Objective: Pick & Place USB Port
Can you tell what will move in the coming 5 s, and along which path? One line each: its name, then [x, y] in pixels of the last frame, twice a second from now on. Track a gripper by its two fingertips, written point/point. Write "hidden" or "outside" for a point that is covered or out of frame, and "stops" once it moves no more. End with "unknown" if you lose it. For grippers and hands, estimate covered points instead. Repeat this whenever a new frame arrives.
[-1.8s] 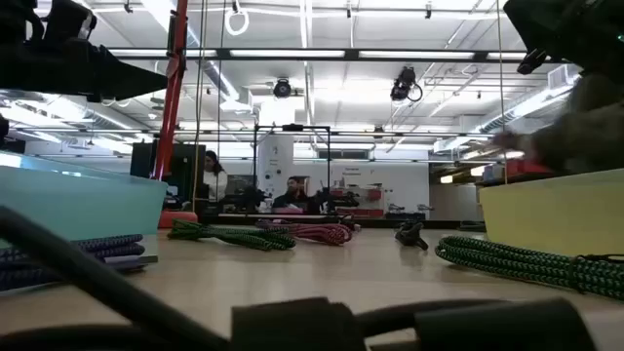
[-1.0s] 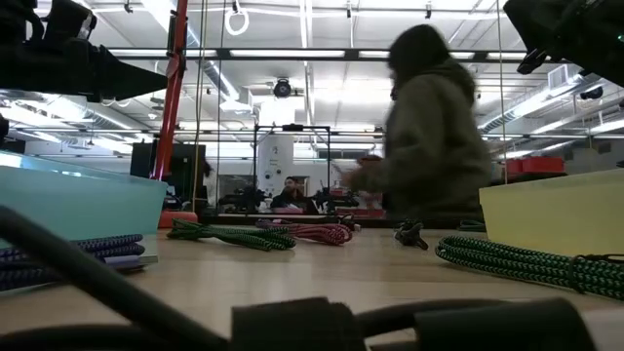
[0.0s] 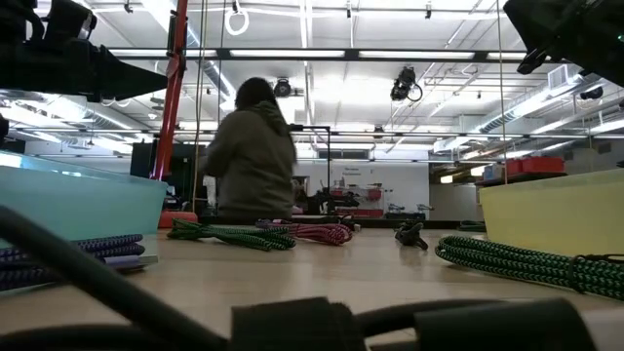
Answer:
robot's left gripper: [168, 86]/[168, 83] [167, 87]/[168, 85] [167, 87]/[168, 85] [168, 77]/[168, 80] [169, 66]/[160, 52] [169, 65]/[157, 45] [168, 60]/[151, 36] [166, 47]/[145, 17] [166, 49]/[145, 18] [166, 50]/[145, 17] [162, 41]/[133, 4]
robot's right gripper: [506, 5]/[503, 8] outside [498, 17]/[497, 21] [408, 5]/[409, 7] [428, 140]/[430, 139] [486, 191]/[487, 190] [492, 214]/[498, 210] [496, 226]/[504, 219] [499, 233]/[507, 226] stops

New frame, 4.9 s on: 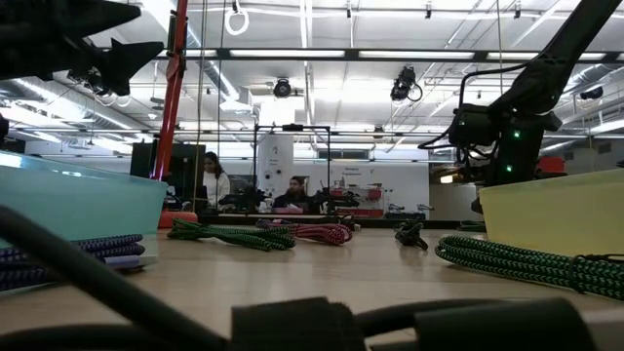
green braided cable: [485, 226] [483, 226] [475, 217] [424, 162] [355, 87] [329, 39] [323, 25] [315, 35] [299, 57] [151, 116] [35, 102]
robot's left gripper: [164, 46]/[140, 12] [158, 35]/outside [168, 56]/[152, 22] [169, 84]/[166, 60] [169, 68]/[161, 37] [227, 13]/outside outside outside [304, 34]/[304, 33] [160, 106]/[161, 105] [57, 108]/[59, 107]
robot's right gripper: [499, 237]/[507, 229] [499, 238]/[507, 229] [501, 234]/[502, 233] [426, 164]/[427, 164] [359, 88]/[359, 89] [326, 41]/[326, 41] [321, 17]/[321, 17] [325, 27]/[325, 27] [345, 37]/[347, 38] [381, 83]/[384, 82] [379, 91]/[381, 92]

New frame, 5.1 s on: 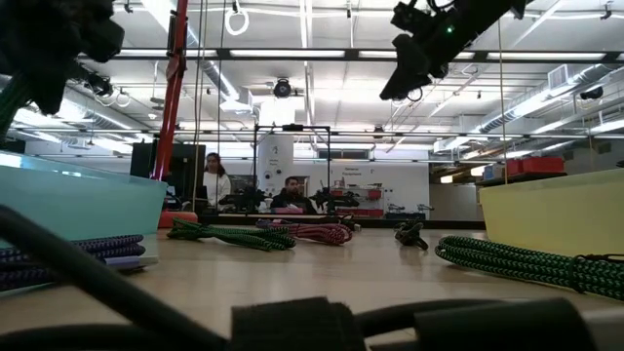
purple braided cable: [279, 225] [279, 225] [279, 225] [279, 225] [279, 225] [279, 225] [279, 225] [277, 225] [268, 216] [255, 199] [183, 131]
robot's left gripper: [47, 117]/[50, 115] [33, 147]/[41, 144] [93, 147]/[102, 143] [202, 145]/[204, 146] [241, 184]/[233, 195] [275, 201]/[262, 213] [283, 215]/[270, 226] [279, 231]/[266, 240] [270, 240]/[269, 240] [265, 200]/[265, 201] [222, 113]/[222, 113]
robot's right gripper: [381, 98]/[384, 98] [380, 111]/[383, 111] [377, 108]/[380, 108] [373, 105]/[375, 106] [357, 107]/[359, 108] [352, 114]/[354, 115] [352, 112]/[354, 114] [347, 106]/[349, 108] [346, 102]/[347, 104] [355, 115]/[357, 116] [374, 150]/[377, 150]

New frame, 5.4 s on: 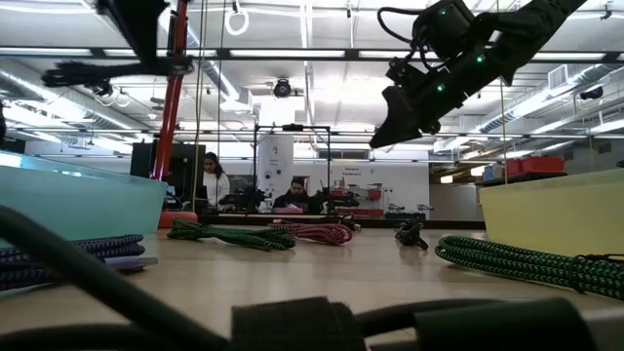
purple braided cable: [117, 71] [39, 103] hidden hidden hidden hidden hidden hidden hidden hidden hidden
pink braided cable: [312, 233] [312, 233] [312, 233] [312, 233] [312, 233] [312, 233] [312, 233] [312, 233] [272, 197] [222, 153] [173, 108]
robot's left gripper: [149, 67]/[149, 67] [48, 102]/[49, 102] outside/[14, 147] [127, 92]/[130, 92] [236, 103]/[229, 106] [288, 184]/[276, 192] [302, 201]/[289, 210] [305, 222]/[292, 231] [302, 242]/[299, 244] [274, 195]/[273, 196] [187, 109]/[188, 109]
robot's right gripper: [369, 145]/[372, 145] [365, 139]/[368, 140] [363, 136]/[366, 137] [362, 135]/[365, 136] [358, 130]/[361, 132] [353, 122]/[355, 124] [352, 119]/[354, 121] [351, 118]/[354, 121] [351, 118]/[353, 120] [355, 126]/[357, 128] [357, 129]/[360, 131]

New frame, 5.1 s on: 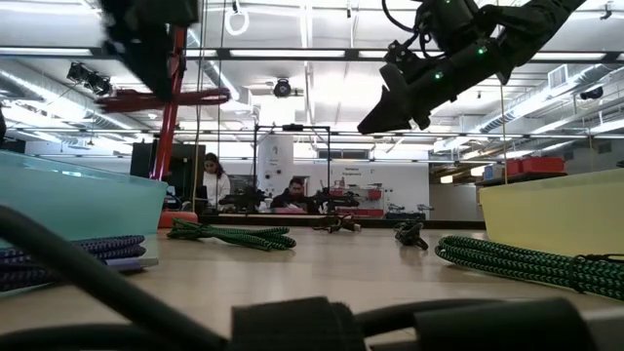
pink braided cable: [163, 99] [57, 133] [50, 155] hidden hidden hidden hidden hidden hidden hidden hidden
black USB cable: [336, 224] [336, 224] [336, 224] [336, 224] [336, 224] [336, 224] [336, 224] [347, 214] [400, 160] [453, 107] [513, 74]
robot's left gripper: [164, 102]/[165, 102] [68, 137]/[70, 137] [44, 165]/[49, 164] [70, 153]/[82, 151] [151, 99]/[161, 98] [175, 82]/[184, 83] [175, 83]/[184, 84] [175, 83]/[185, 84] [177, 83]/[187, 83] stops
robot's right gripper: [358, 130]/[361, 131] [360, 132]/[362, 133] [360, 132]/[362, 133] [361, 132]/[363, 134] [352, 143]/[358, 145] [324, 194]/[336, 195] [332, 213]/[345, 213] [334, 231]/[342, 230] [329, 191]/[330, 191] [381, 110]/[382, 110] [524, 71]/[526, 72]

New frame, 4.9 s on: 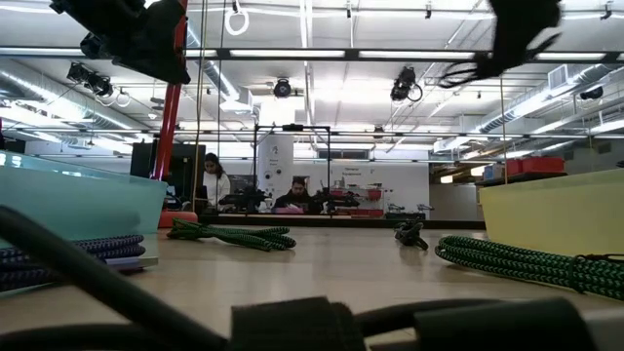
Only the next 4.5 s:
black USB cable: [495, 64] [583, 114] hidden hidden hidden hidden hidden hidden hidden hidden
black USB cable: [409, 229] [409, 229] [409, 229] [409, 229] [409, 229] [409, 229] [409, 229] [409, 229] [409, 229] [399, 160]
robot's right gripper: [496, 74]/[497, 75] outside outside [529, 130]/[547, 124] [427, 149]/[441, 148] [412, 188]/[428, 194] [407, 200]/[425, 207] [400, 227]/[419, 232] [406, 236]/[407, 236] [388, 166]/[389, 167]

